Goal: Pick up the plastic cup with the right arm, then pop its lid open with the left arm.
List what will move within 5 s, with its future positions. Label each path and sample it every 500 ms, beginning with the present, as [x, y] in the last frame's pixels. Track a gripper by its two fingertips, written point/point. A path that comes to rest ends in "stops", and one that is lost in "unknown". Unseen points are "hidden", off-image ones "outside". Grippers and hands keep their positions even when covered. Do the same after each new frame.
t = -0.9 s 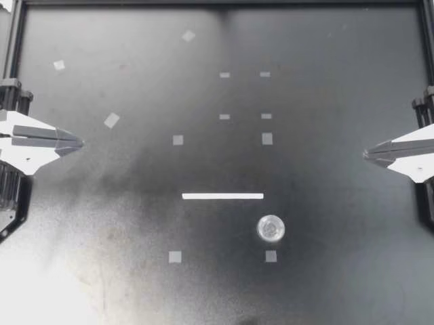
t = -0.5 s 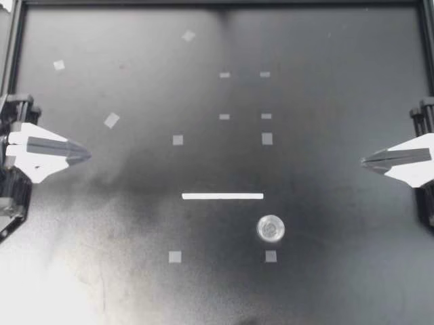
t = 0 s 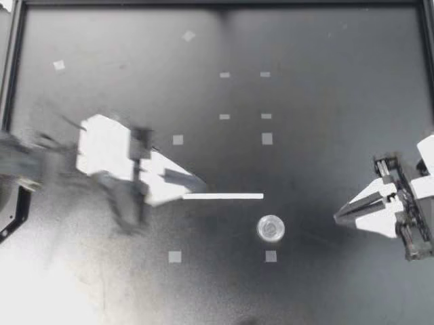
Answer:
clear plastic lid: [271, 228] [271, 228] [271, 228] [271, 228] [270, 228] [270, 228] [269, 229] [267, 230] [262, 232] [268, 225] [271, 220]
robot's left gripper: [191, 181]/[191, 181] [243, 213]/[243, 213] [248, 224]/[248, 224] [255, 226]/[255, 226] [256, 227]/[256, 227] [259, 227]/[259, 227] [258, 229]/[258, 229] [253, 230]/[253, 230] [252, 229]/[252, 229] [226, 209]/[226, 210] [230, 222]/[225, 226]
robot's right gripper: [342, 221]/[338, 208] [322, 235]/[318, 200] [298, 245]/[297, 213] [290, 247]/[290, 214] [285, 247]/[285, 215] [280, 245]/[281, 212] [274, 246]/[275, 212] [271, 247]/[272, 213] [269, 242]/[269, 223] [280, 237]/[278, 221] [272, 223]/[269, 205]

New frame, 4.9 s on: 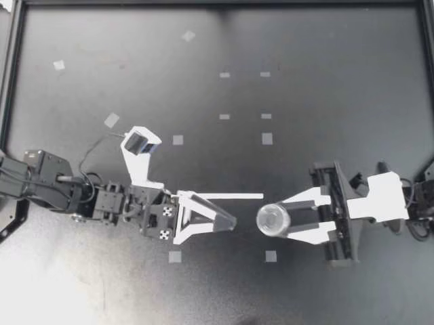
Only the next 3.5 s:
clear plastic cup: [273, 221] [265, 220] [260, 220] [267, 221] [279, 213] stops
clear plastic lid: [272, 220] [265, 218] [271, 214] [312, 204] [321, 199] stops
robot's left gripper: [226, 219]/[223, 225] [237, 219]/[234, 224] [237, 212]/[234, 222] [228, 200]/[223, 225] [221, 190]/[214, 247] [222, 192]/[214, 249] [223, 195]/[214, 251] [223, 195]/[214, 251]
robot's right gripper: [275, 228]/[273, 210] [262, 222]/[260, 204] [259, 229]/[257, 213] [263, 233]/[260, 216] [277, 224]/[274, 205] stops

